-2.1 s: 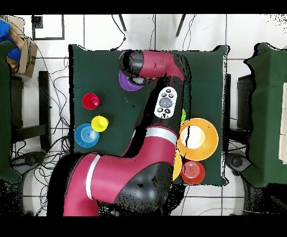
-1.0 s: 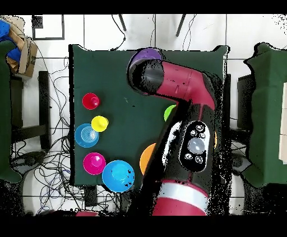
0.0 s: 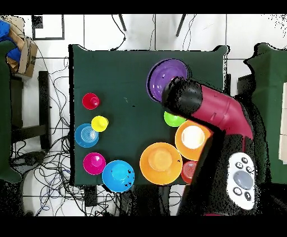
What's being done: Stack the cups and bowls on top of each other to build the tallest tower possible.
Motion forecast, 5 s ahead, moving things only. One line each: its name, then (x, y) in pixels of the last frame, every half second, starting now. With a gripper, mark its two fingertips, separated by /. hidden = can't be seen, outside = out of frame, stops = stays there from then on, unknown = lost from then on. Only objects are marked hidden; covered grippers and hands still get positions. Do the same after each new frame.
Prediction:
purple bowl: (168, 80) (179, 102) (178, 108) (175, 112) (177, 118) (180, 122) (179, 124) (183, 125) (191, 127) (193, 129) (191, 131)
gripper: (188, 90)/(188, 90) (196, 110)/(196, 110) (193, 114)/(193, 114) (190, 115)/(190, 115) (195, 124)/(195, 124) (199, 129)/(199, 129) (196, 128)/(196, 128) (200, 127)/(200, 127) (210, 133)/(210, 133) (208, 133)/(208, 133) (207, 134)/(207, 134)

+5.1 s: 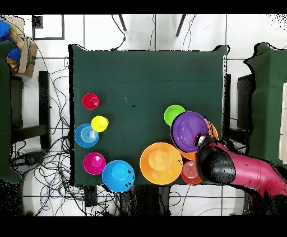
purple bowl: (190, 131) (190, 134) (190, 137) (193, 138) (198, 139) (199, 141) (195, 140) (192, 140) (195, 140) stops
gripper: (207, 134)/(207, 134) (206, 136)/(206, 136) (206, 140)/(206, 140) (207, 139)/(207, 139) (215, 142)/(215, 142) (215, 143)/(215, 143) (211, 142)/(211, 142) (209, 141)/(209, 141) (206, 138)/(216, 140) stops

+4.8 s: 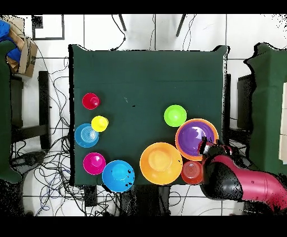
gripper: (206, 137)/(216, 139) (202, 134)/(212, 135) (184, 115)/(194, 116) (172, 101)/(182, 102) (176, 101)/(185, 102) (176, 103)/(186, 104) (178, 102)/(188, 104) (176, 101)/(186, 102) stops

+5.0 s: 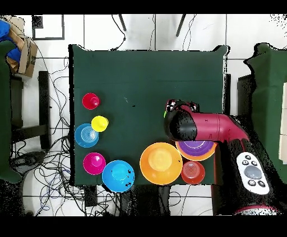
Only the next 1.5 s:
gripper: (177, 99)/(186, 101) (175, 100)/(184, 101) (158, 100)/(167, 100) (148, 99)/(157, 99)

